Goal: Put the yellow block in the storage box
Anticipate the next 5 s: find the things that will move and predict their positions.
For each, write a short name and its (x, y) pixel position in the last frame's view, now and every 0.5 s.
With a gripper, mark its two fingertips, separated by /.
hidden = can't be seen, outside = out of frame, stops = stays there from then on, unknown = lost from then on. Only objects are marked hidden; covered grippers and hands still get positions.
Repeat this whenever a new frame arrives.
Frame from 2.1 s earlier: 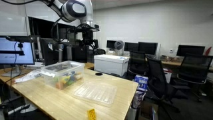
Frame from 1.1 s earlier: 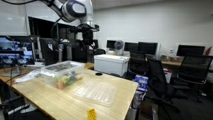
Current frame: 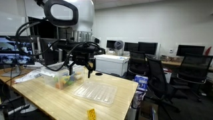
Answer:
yellow block: (92, 115) (92, 115) (92, 115) (92, 115) (92, 115) (92, 115) (92, 115) (90, 115) (88, 115) (85, 113) (85, 108)
gripper: (88, 78)/(72, 75) (89, 78)/(72, 76) (89, 88)/(69, 92) (92, 90)/(75, 97) (99, 95)/(85, 101) (98, 108)/(84, 112) (95, 109)/(81, 111) (94, 115)/(78, 113) (91, 118)/(82, 116) (87, 116)/(86, 116) (87, 112)/(87, 112)

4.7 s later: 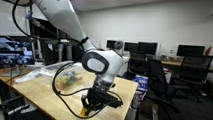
yellow block: (84, 113) (85, 105) (86, 91) (82, 78) (75, 67) (67, 62) (61, 62) (57, 62) (56, 62) (57, 66) (56, 72)
gripper: (86, 115)/(86, 115) (88, 108)/(87, 108) (89, 93)/(89, 93) (86, 79)/(85, 79) (80, 68)/(80, 68) (72, 62)/(72, 62) (63, 63)/(63, 63) (61, 64)/(58, 64) (67, 61)/(59, 62) (67, 64)/(59, 66) (67, 69)/(58, 71)

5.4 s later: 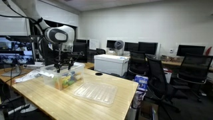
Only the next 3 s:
gripper: (69, 71)/(59, 73) (77, 57)/(67, 59) (88, 53)/(77, 55) (96, 54)/(83, 56) (99, 60)/(86, 61) (92, 62)/(83, 62) (83, 61)/(74, 61)

